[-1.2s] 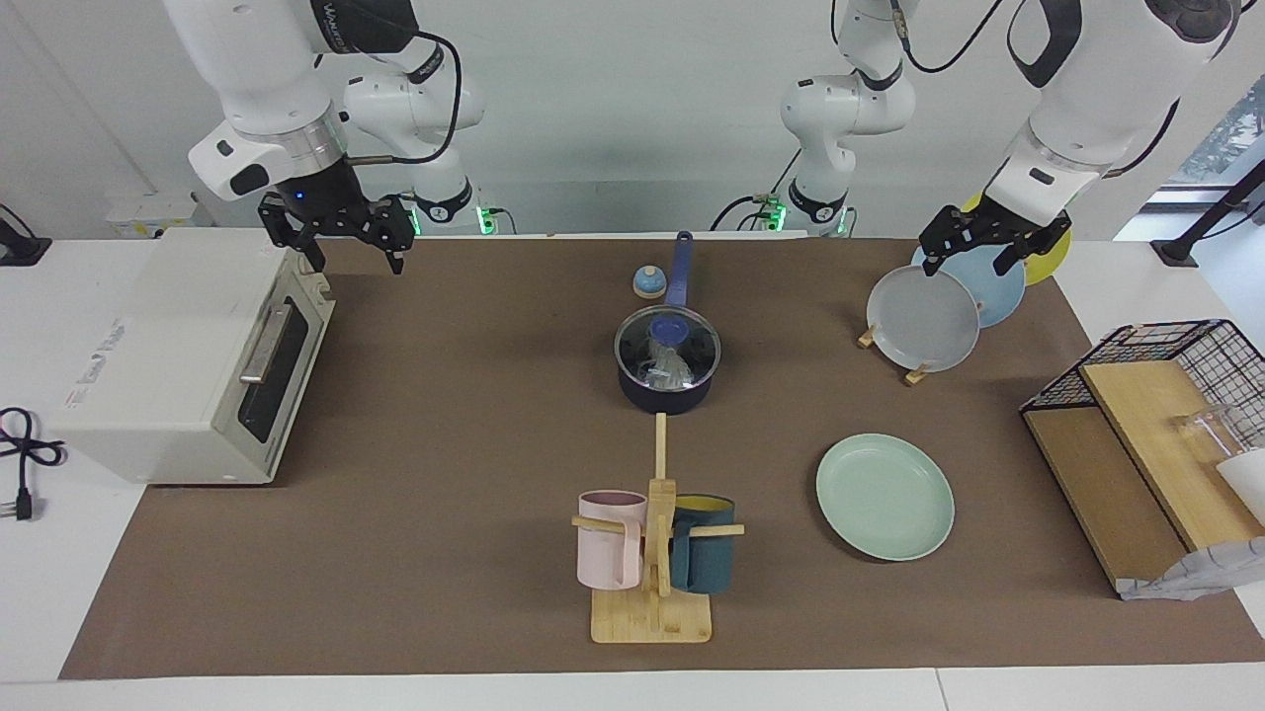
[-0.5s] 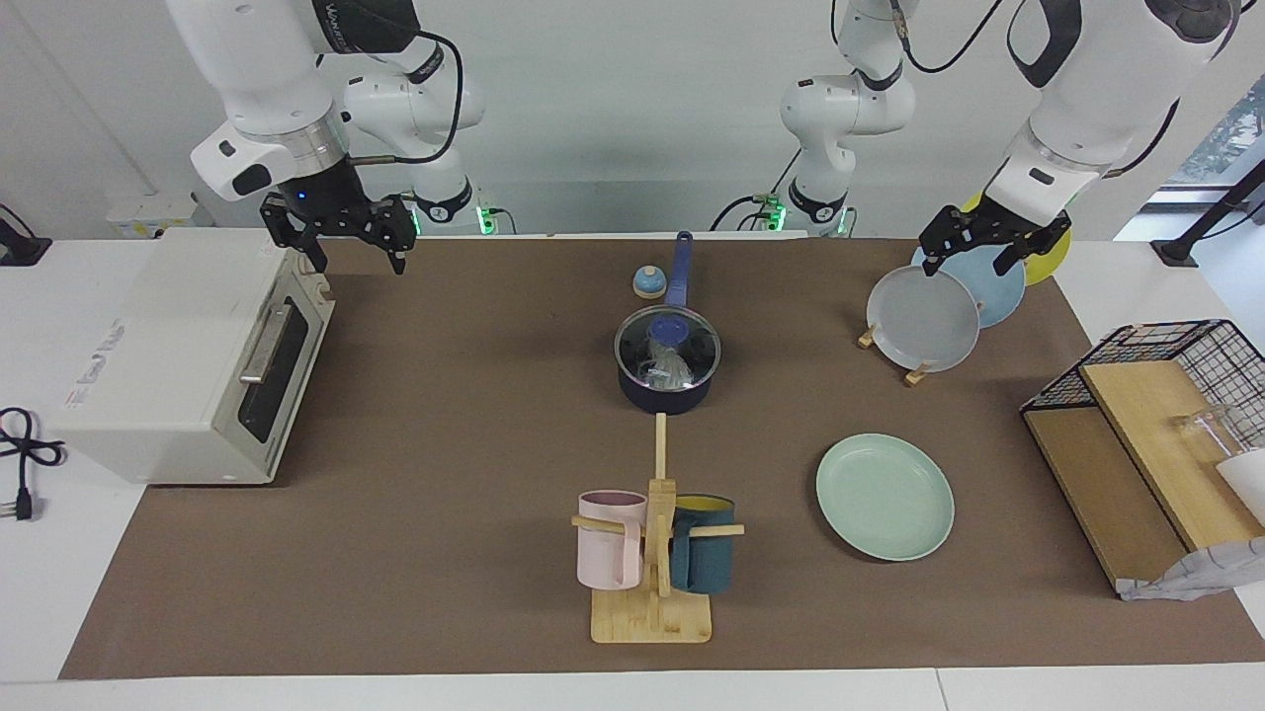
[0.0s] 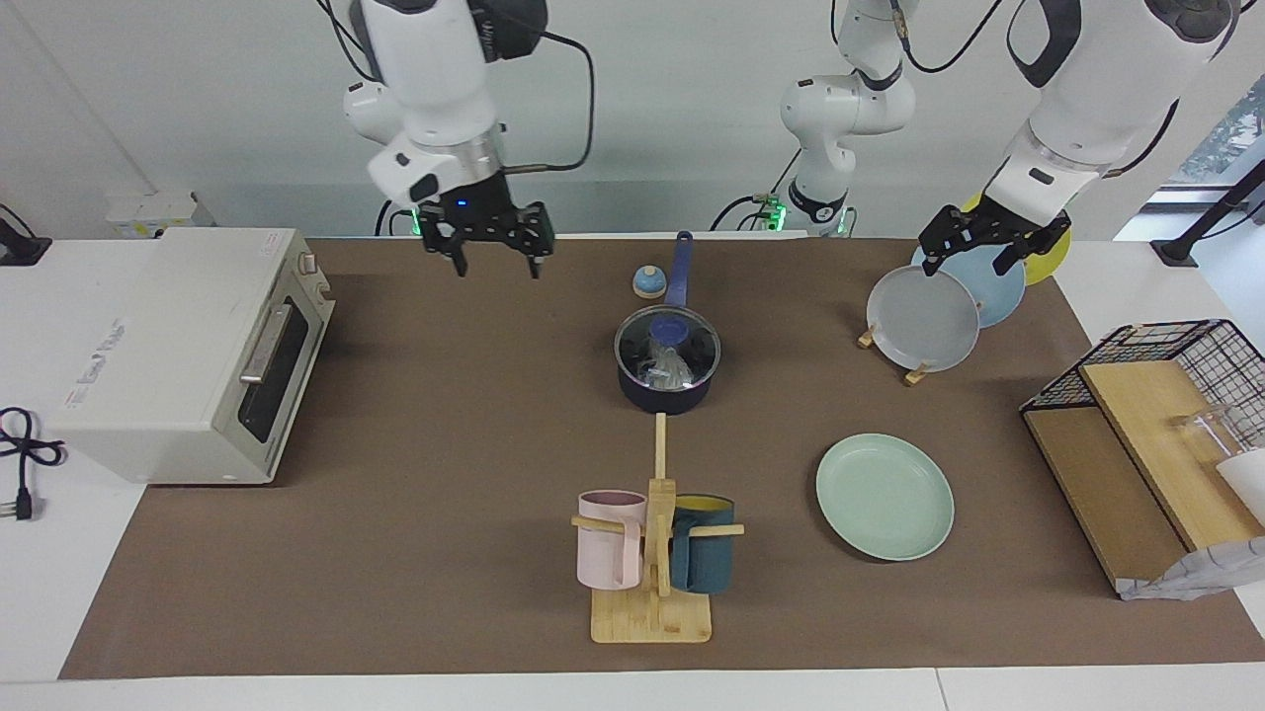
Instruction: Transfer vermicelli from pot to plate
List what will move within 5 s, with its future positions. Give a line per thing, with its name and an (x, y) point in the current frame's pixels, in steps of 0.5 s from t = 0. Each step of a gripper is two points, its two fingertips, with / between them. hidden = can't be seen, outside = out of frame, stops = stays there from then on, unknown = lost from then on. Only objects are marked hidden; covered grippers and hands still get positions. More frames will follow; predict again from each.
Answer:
glass lid with blue knob: (668, 348) (668, 348) (668, 348) (668, 348) (668, 348) (668, 348) (658, 348) (614, 357) (479, 415) (441, 431) (451, 431)
robot's left gripper: (933, 271)/(999, 269) (933, 271)/(999, 269) (933, 271)/(999, 269) (933, 271)/(999, 269) (933, 271)/(999, 269) (932, 272)/(998, 270) (933, 276)/(1000, 274) (920, 278)/(988, 279) (749, 300)/(813, 300) (655, 341)/(709, 343) (639, 361)/(690, 363)
robot's right gripper: (468, 272)/(535, 274) (635, 315)/(694, 319) (645, 327)/(701, 330) (643, 326)/(697, 327) (648, 330)/(693, 330) (650, 333)/(690, 333) (653, 334)/(687, 333) (612, 340)/(649, 339) (456, 397)/(495, 394) (435, 415)/(469, 411) (440, 413)/(471, 410)

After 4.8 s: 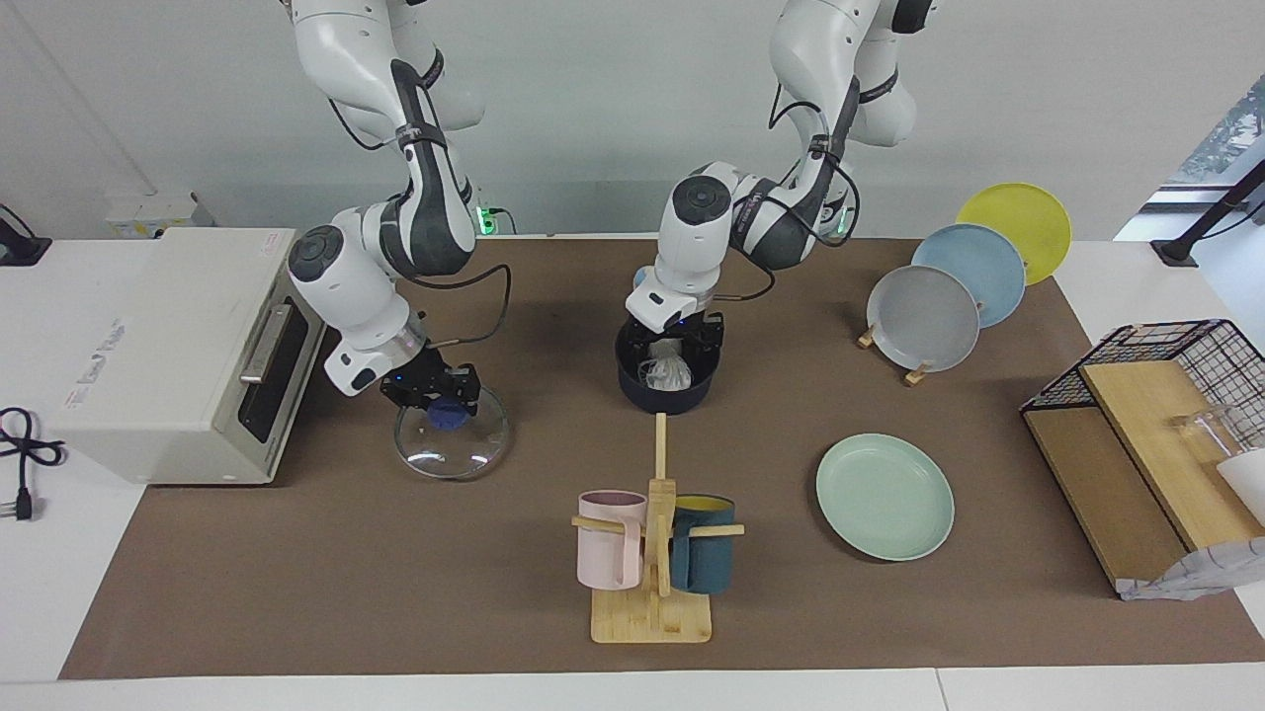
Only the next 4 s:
white vermicelli bundle: (666, 363) (667, 365) (690, 348) (792, 360) (890, 451) (887, 498) stops
robot's left gripper: (643, 358)/(695, 360) (648, 369)/(679, 370) (669, 358)/(682, 359) (807, 338)/(819, 338) (896, 449)/(907, 449) (884, 488)/(896, 489) (899, 437)/(956, 439) (921, 301)/(989, 302) (905, 284)/(970, 283)
robot's right gripper: (441, 416)/(473, 412) (431, 412)/(470, 408) (410, 395)/(464, 386) (358, 336)/(423, 330) (336, 272)/(406, 268) (322, 260)/(393, 259) (318, 250)/(389, 250) (294, 252)/(365, 253) (302, 252)/(374, 252)

